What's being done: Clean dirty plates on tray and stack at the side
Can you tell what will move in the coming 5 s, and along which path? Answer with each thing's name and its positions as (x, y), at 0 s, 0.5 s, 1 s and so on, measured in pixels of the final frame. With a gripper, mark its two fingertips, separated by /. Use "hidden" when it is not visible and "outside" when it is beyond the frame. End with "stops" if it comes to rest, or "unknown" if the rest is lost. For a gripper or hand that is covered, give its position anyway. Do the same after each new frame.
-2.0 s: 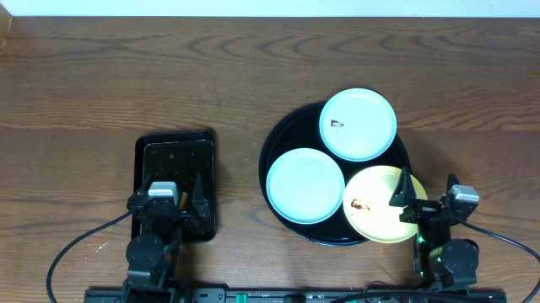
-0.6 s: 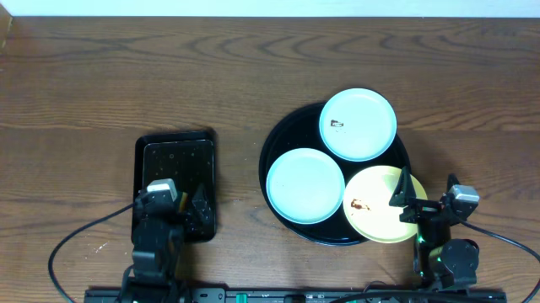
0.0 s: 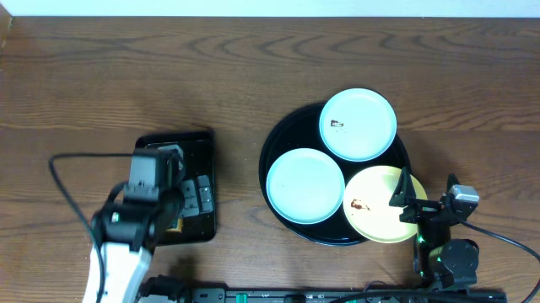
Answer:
robot's left gripper: (164, 198)/(207, 191) (163, 209)/(204, 197) (143, 202)/(182, 186) (155, 206)/(191, 191) (169, 200)/(190, 190) (165, 201)/(198, 187) (168, 195)/(194, 184) (160, 198)/(182, 190) (178, 226)/(187, 222) (174, 213)/(187, 207) (171, 196)/(190, 184)

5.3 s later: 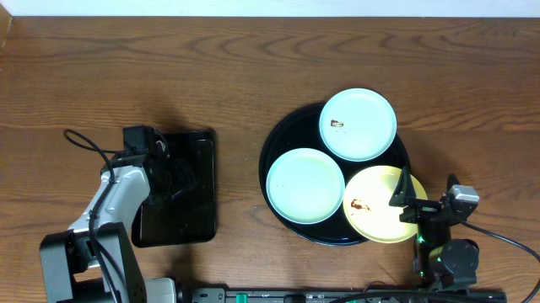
green and yellow sponge: hidden hidden hidden hidden (164, 174) (166, 175) (177, 186) (192, 195) (195, 192) stops
black rectangular tray: (174, 188) (174, 188) (174, 188) (174, 188) (174, 188) (176, 188) (188, 199) (199, 210) stops
robot's left gripper: (174, 193)/(194, 180) (160, 190)/(180, 172) (169, 193)/(184, 178) (181, 188)/(200, 171) (158, 172)/(181, 158) (163, 171)/(184, 159) (183, 185)/(201, 176) (195, 192)/(211, 185) (208, 181)/(209, 180) (157, 197)/(185, 188) (166, 199)/(191, 192)

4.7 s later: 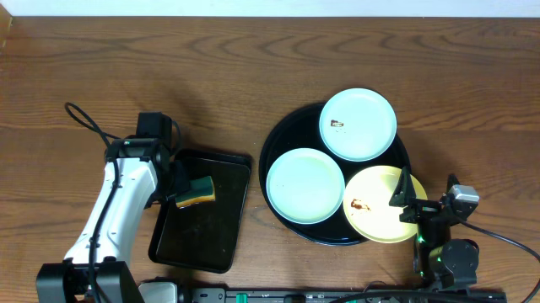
green and yellow sponge: (195, 192) (195, 192) (196, 191) (200, 189) (207, 189) (219, 187) hidden hidden hidden hidden (212, 181)
robot's left gripper: (152, 199)/(179, 190) (173, 200)/(198, 193) (177, 203)/(203, 197) (187, 204)/(191, 203) (199, 205)/(201, 205) (218, 203)/(240, 199) (220, 199)/(244, 200) (214, 187)/(242, 195) (201, 171)/(231, 181) (199, 176)/(230, 185) (215, 181)/(217, 181)

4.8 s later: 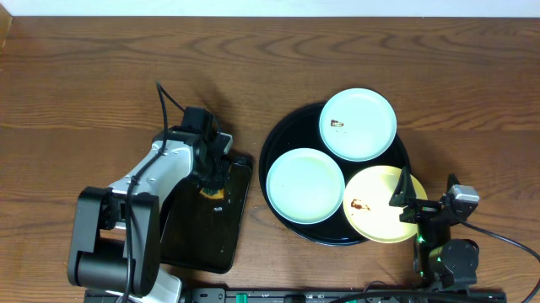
green and yellow sponge: (213, 183) (209, 179) (204, 176) (202, 174) (202, 174) (202, 174) (202, 173) (202, 173) (206, 173) (226, 173) (257, 175)
pale green plate: (305, 186) (305, 186) (305, 186) (305, 186) (305, 186) (305, 186) (305, 186) (305, 186) (298, 187) (291, 188) (287, 188)
robot's left gripper: (214, 180)/(220, 182) (214, 180)/(216, 181) (204, 171)/(206, 172) (199, 176)/(201, 177) (199, 176)/(202, 176) (198, 176)/(203, 176) (198, 174)/(203, 175) (198, 174)/(203, 175) (201, 175)/(203, 175) (229, 173)/(231, 173) (254, 175)/(255, 175)
robot's right gripper: (405, 168)/(448, 175) (405, 168)/(448, 175) (405, 168)/(448, 175) (388, 178)/(428, 180) (365, 188)/(401, 196) (342, 192)/(378, 192) (325, 179)/(355, 170) (322, 174)/(344, 172) (331, 178)/(331, 178) (322, 177)/(335, 176) (318, 181)/(318, 181)

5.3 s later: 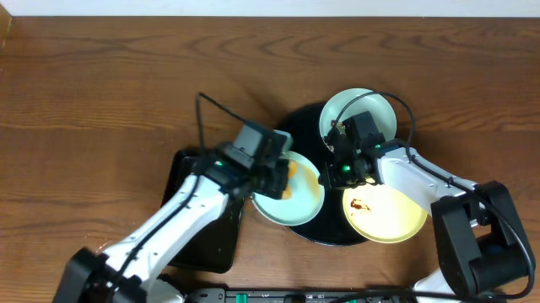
green and yellow sponge: (283, 178) (315, 188) (300, 186) (282, 180) (272, 176) hidden hidden (234, 162) stops
pale green plate: (286, 188) (291, 181) (289, 180) (289, 181) (290, 178) (294, 172) (299, 165) (301, 174) (301, 174) (301, 174) (297, 170)
robot's left gripper: (283, 180)/(285, 180) (319, 189)/(321, 189) (301, 191)/(302, 191) (278, 180)/(280, 180) (266, 172)/(268, 172) (247, 158)/(250, 158) (231, 155)/(233, 155) (230, 156)/(232, 156) stops
robot's right gripper: (321, 180)/(321, 180) (325, 179)/(325, 179) (326, 181)/(326, 181) (325, 180)/(325, 180) (327, 177)/(327, 177) (328, 175)/(328, 175) (336, 156)/(336, 156) (335, 164)/(352, 162) (329, 164)/(347, 165) (326, 172)/(340, 174) (328, 172)/(334, 173)

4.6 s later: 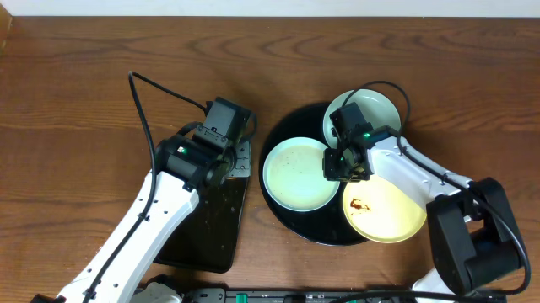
green and yellow sponge: (234, 162) (233, 164) (232, 166) (232, 166) (229, 166) (218, 167) (194, 182) (202, 181) stops
pale green plate: (301, 174) (297, 170) (295, 166) (299, 162) (311, 151) (333, 157) (346, 142) (366, 155) (368, 170) (343, 177) (338, 175)
robot's left gripper: (229, 157)/(232, 157) (228, 159)/(230, 159) (227, 162)/(229, 162) (227, 162)/(229, 162) (227, 161)/(229, 162) (207, 158)/(210, 158) (185, 179)/(187, 179) (197, 179)/(199, 178) stops
robot's right gripper: (327, 172)/(338, 173) (328, 171)/(334, 172) (328, 167)/(328, 167) (336, 160)/(336, 160) (351, 147)/(351, 147) (370, 155)/(370, 155) (385, 133)/(385, 133) (386, 121)/(386, 121) (393, 119)/(393, 119) (356, 139)/(378, 136) (361, 169)/(378, 175)

